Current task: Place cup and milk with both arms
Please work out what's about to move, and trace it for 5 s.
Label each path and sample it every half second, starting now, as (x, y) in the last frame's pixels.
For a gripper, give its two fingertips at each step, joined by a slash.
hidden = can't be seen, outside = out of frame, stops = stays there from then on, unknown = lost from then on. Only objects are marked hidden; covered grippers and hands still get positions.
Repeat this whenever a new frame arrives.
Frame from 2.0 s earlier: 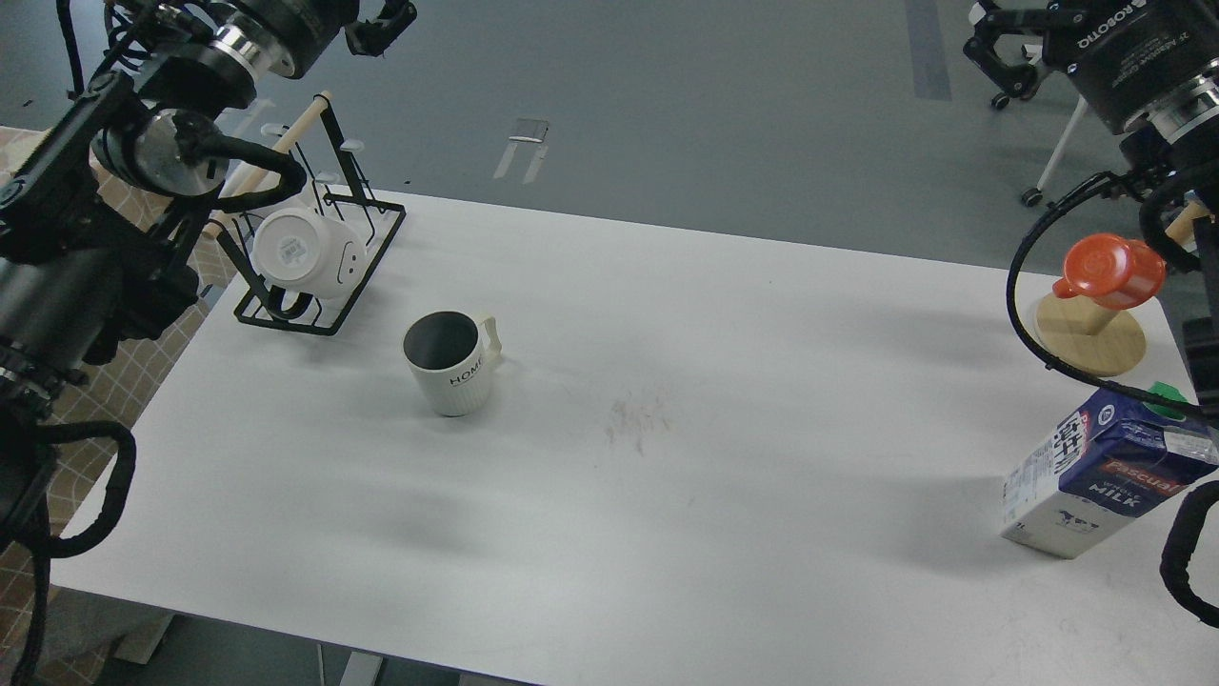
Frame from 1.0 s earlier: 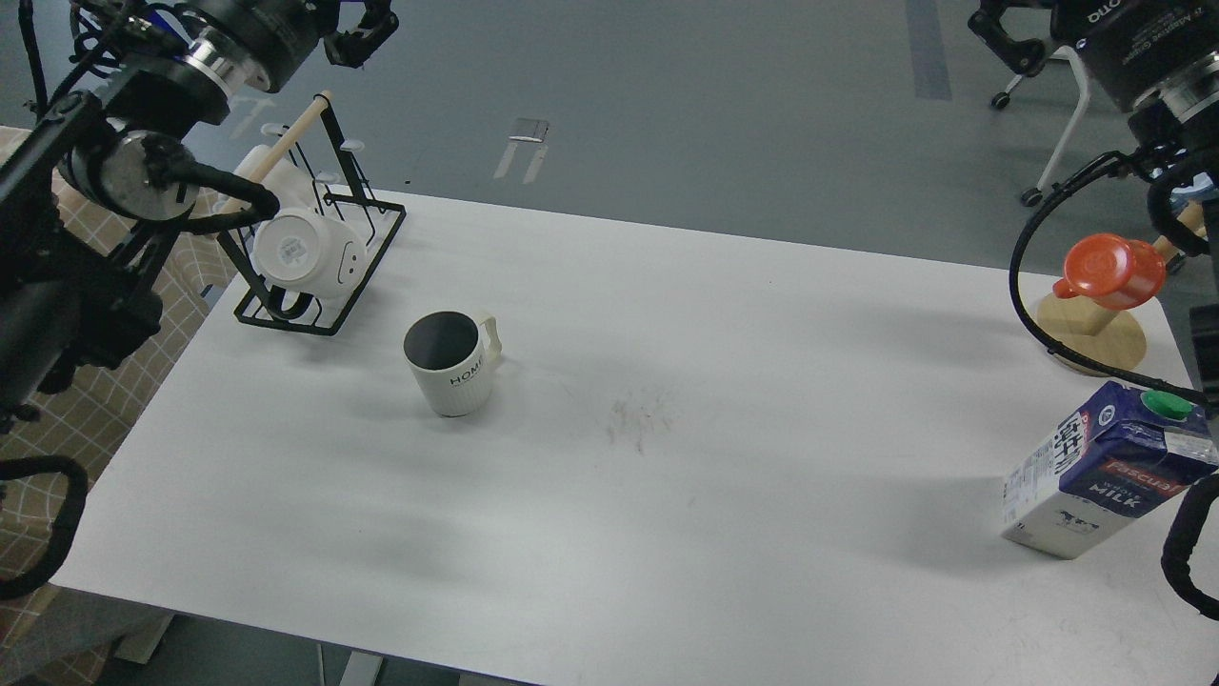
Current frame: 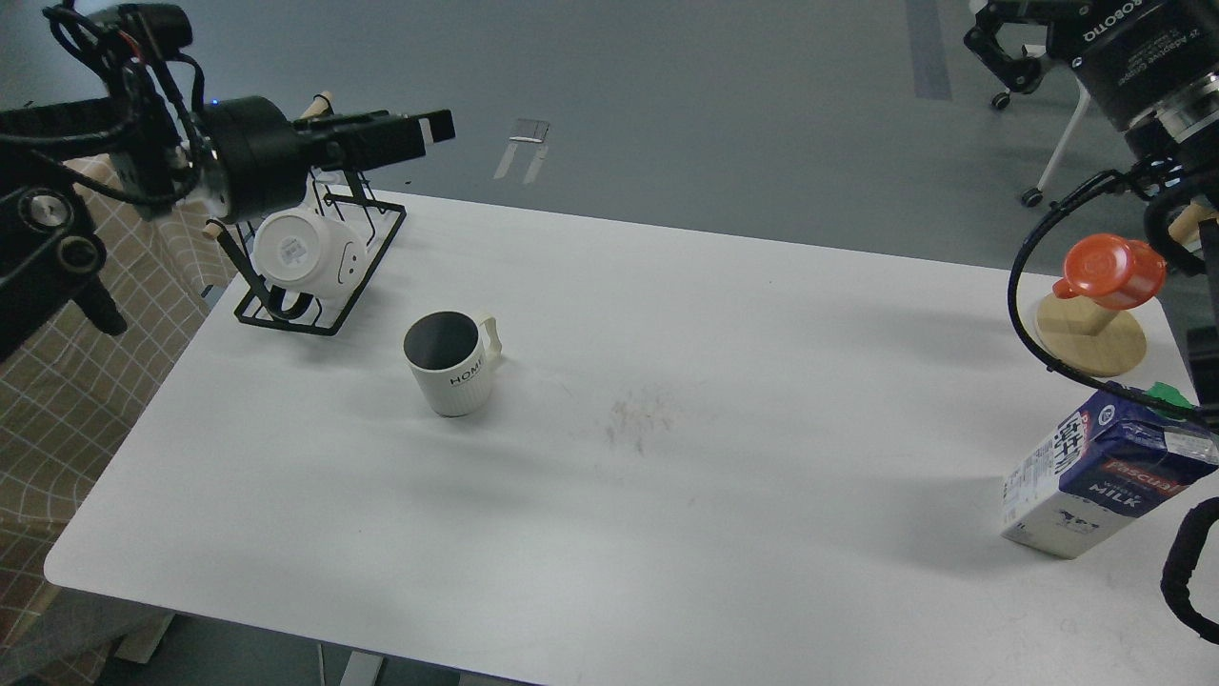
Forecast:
white HOME mug: (451, 362) (451, 362) (451, 362) (451, 362) (454, 361) (478, 355) (582, 393) (661, 452) (680, 471) (706, 473) (703, 471)
robot's left gripper: (450, 120)/(393, 121) (540, 355)/(493, 303) (541, 420)/(501, 375) (520, 376)/(478, 331) (490, 371)/(474, 356) (495, 367)/(495, 367) (585, 394)/(585, 394) (674, 478)/(674, 478) (672, 512)/(672, 512) (721, 515)/(712, 482) (745, 400)/(704, 329)

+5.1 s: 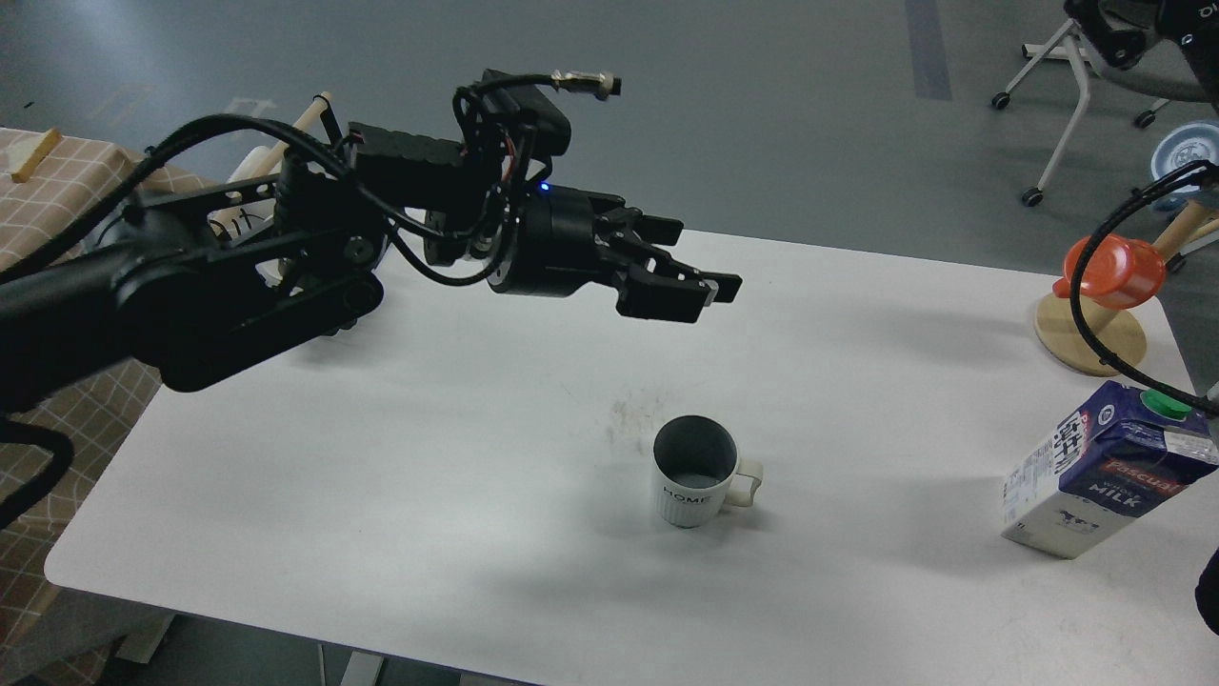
robot's left gripper: (742, 313)/(690, 255) outside outside outside/(339, 7) outside outside/(348, 43) outside/(324, 47) outside/(323, 47) outside/(318, 47) outside/(305, 37) outside/(300, 23)
robot's right gripper: outside outside outside outside outside outside/(1151, 597) (1118, 525)/(1027, 522) (1129, 509)/(1049, 505) (1180, 515)/(1098, 509) (1214, 501)/(1102, 492) (1189, 469)/(1078, 460)

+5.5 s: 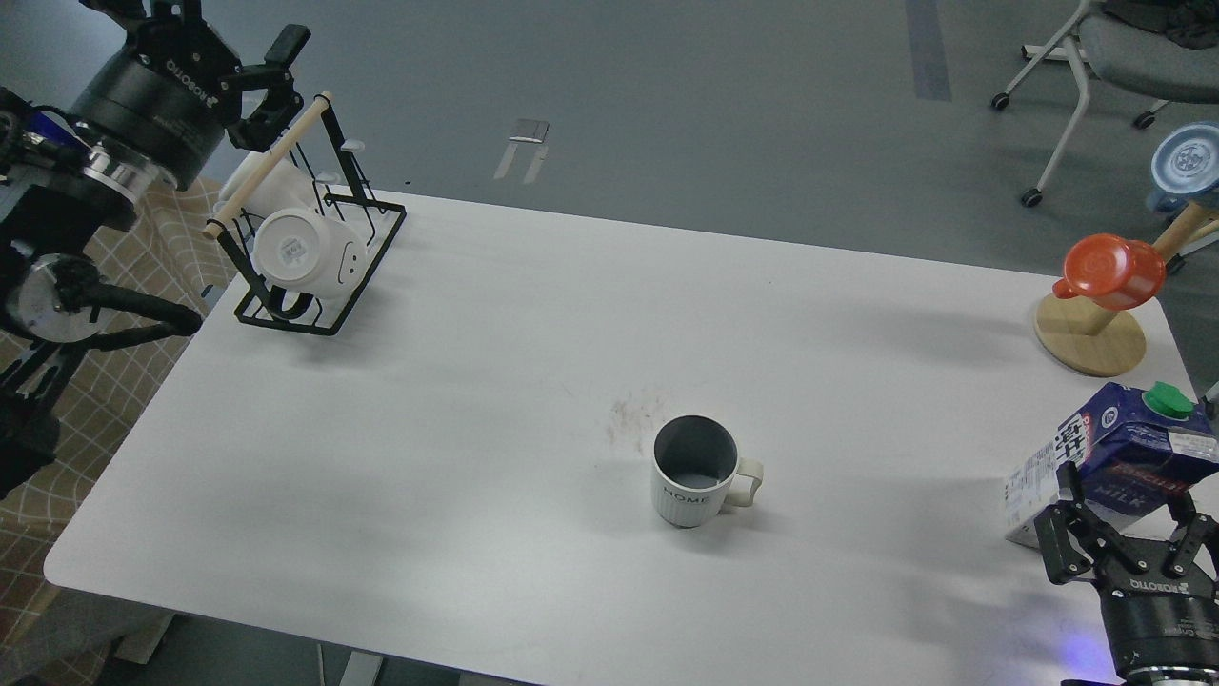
blue and white milk carton: (1110, 469) (1112, 464) (1109, 460) (1065, 449) (922, 415) (843, 422) (821, 427) stops
robot's left gripper: outside/(297, 25) outside/(296, 25) outside/(301, 32) outside/(303, 34) outside/(301, 40) outside/(278, 37) outside/(277, 36) outside/(283, 39) outside/(282, 30) outside/(280, 30) outside/(245, 8)
robot's right gripper: (1175, 482)/(1077, 470) (1177, 451)/(1087, 437) (1159, 446)/(1095, 437) (1137, 435)/(1072, 429) (946, 393)/(889, 399) (876, 394)/(821, 407) (867, 404)/(785, 431) (879, 459)/(799, 482) (979, 479)/(893, 500) (1072, 269)/(966, 295) outside/(983, 6)

